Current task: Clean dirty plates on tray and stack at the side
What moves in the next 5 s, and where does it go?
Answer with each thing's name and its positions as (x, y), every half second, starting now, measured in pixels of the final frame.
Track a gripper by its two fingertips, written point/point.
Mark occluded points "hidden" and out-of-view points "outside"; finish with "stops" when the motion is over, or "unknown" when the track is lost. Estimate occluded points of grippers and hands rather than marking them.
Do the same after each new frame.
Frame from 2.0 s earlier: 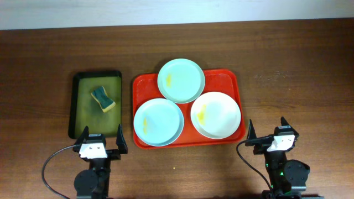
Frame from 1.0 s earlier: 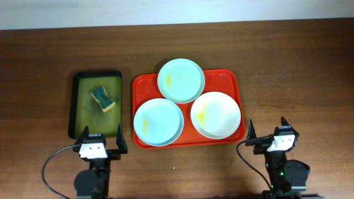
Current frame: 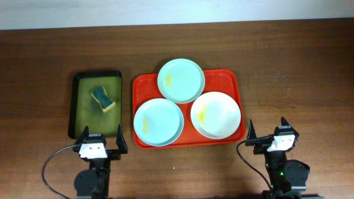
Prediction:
robot's left gripper: (89, 127)/(119, 125) (89, 127)/(119, 125) (88, 127)/(119, 125) (89, 127)/(119, 125) (89, 127)/(119, 125) (122, 122)/(148, 144) (105, 98)/(136, 109) (81, 82)/(112, 79) (87, 96)/(113, 89) (90, 101)/(107, 94) (97, 101)/(109, 96)
robot's right gripper: (251, 120)/(281, 118) (244, 122)/(273, 118) stops

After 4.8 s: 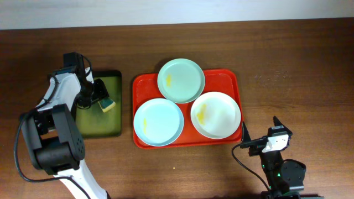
green and yellow sponge: (103, 99) (103, 100) (97, 92) (87, 80) (95, 98) (121, 96) (139, 110) (157, 124) (162, 122) (161, 119) (161, 119)
robot's left gripper: (96, 101)/(108, 96) (99, 103)/(109, 98) (103, 101)/(103, 101) (88, 77)/(88, 77) (95, 96)/(95, 96) (121, 96)/(121, 96) (155, 119)/(155, 119) (159, 123)/(159, 123) (162, 118)/(162, 118) (148, 113)/(174, 113) (118, 105)/(148, 101)

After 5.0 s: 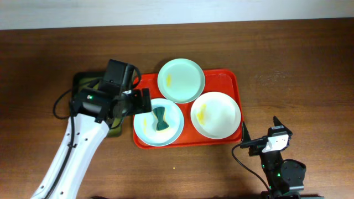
robot's left gripper: (118, 105)/(148, 101) (109, 118)/(139, 113) (109, 119)/(139, 114) (109, 119)/(139, 114) (109, 118)/(139, 113) (109, 117)/(139, 112) (110, 117)/(138, 112) (135, 114)/(143, 112) (149, 120)/(155, 117) (156, 119)/(162, 118) (158, 119)/(160, 119)
robot's right gripper: (244, 122)/(273, 118) (227, 135)/(249, 115) (242, 119)/(271, 106) (208, 103)/(220, 100) (181, 112)/(190, 109) (177, 117)/(184, 114) (179, 117)/(183, 115) stops

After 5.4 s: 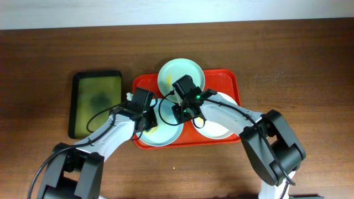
green and yellow sponge: (150, 122) (151, 117) (159, 117) (152, 118) (147, 120) (146, 121) (146, 123) hidden hidden (92, 116) (92, 116)
light blue plate: (158, 122) (158, 122) (158, 122) (157, 122) (157, 123) (157, 123) (157, 123) hidden hidden (168, 81) (168, 88)
robot's left gripper: (146, 122)/(146, 122) (148, 117)/(148, 117) (160, 116)/(160, 116) (134, 119)/(134, 119) (153, 120)/(153, 120) (153, 127)/(153, 127) (136, 121)/(136, 121) (119, 107)/(119, 107) (84, 115)/(84, 115) stops
robot's right gripper: (180, 115)/(181, 115) (180, 115)/(181, 115) (181, 115)/(181, 114) (179, 115)/(180, 115) (180, 115)/(180, 115) (179, 115)/(180, 115) (180, 115)/(180, 115) (185, 109)/(185, 109) (177, 79)/(177, 79) (168, 69)/(168, 69) (171, 74)/(171, 74)

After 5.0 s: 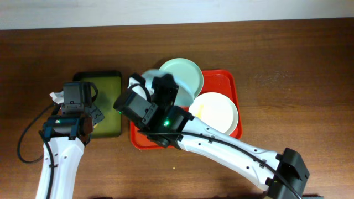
green and yellow sponge: (92, 116) (92, 116) (92, 115) (92, 115) (92, 114) (92, 114) (92, 114) (92, 114) (107, 112) (125, 110) (141, 108)
light blue plate: (168, 88) (180, 92) (224, 73) (270, 67) (267, 74) stops
pale green plate: (180, 81) (180, 81) (180, 81) (180, 81) (180, 81) (180, 81) (180, 81) (176, 83) (165, 101) (159, 111) (157, 111)
robot's left gripper: (84, 118)/(84, 118) (84, 118)/(84, 118) (84, 117)/(84, 117) (85, 115)/(85, 115) (85, 114)/(85, 114) (85, 114)/(85, 114) (85, 114)/(85, 114) (85, 114)/(85, 114) (102, 109)/(102, 109) (126, 108)/(126, 108) (140, 105)/(140, 105)
robot's right gripper: (171, 74)/(171, 74) (174, 82)/(174, 82) (250, 63)/(250, 63) (297, 75)/(297, 75) (282, 80)/(289, 85) (238, 50)/(257, 53) (194, 75)/(206, 74) (199, 78)/(200, 78) (185, 95)/(185, 95) (179, 104)/(179, 104) (178, 103)/(178, 103)

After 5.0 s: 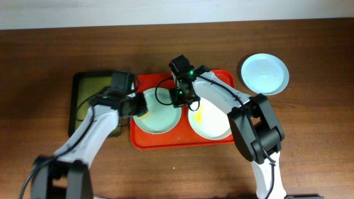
green and yellow sponge: (141, 108) (152, 111) (134, 106) (154, 107) (148, 108) (139, 111) (158, 121) (144, 117) hidden hidden (95, 114)
pale green plate: (157, 111) (157, 110) (154, 111) (154, 111) (154, 110) (154, 111) (154, 111) (154, 111) (165, 102) (172, 90) (173, 80)
robot's left gripper: (140, 105)/(140, 105) (150, 110)/(150, 110) (131, 105)/(131, 105) (154, 105)/(154, 105) (158, 104)/(158, 104) (137, 109)/(137, 109) (157, 119)/(157, 119) (134, 116)/(134, 116) (125, 104)/(125, 104) (94, 109)/(94, 109) (88, 113)/(88, 113)
robot's right gripper: (178, 103)/(178, 103) (178, 103)/(178, 103) (176, 104)/(176, 104) (176, 104)/(176, 104) (177, 103)/(177, 103) (176, 103)/(176, 103) (176, 103)/(176, 103) (176, 103)/(176, 103) (180, 103)/(180, 103) (194, 71)/(194, 71) (178, 55)/(178, 54)

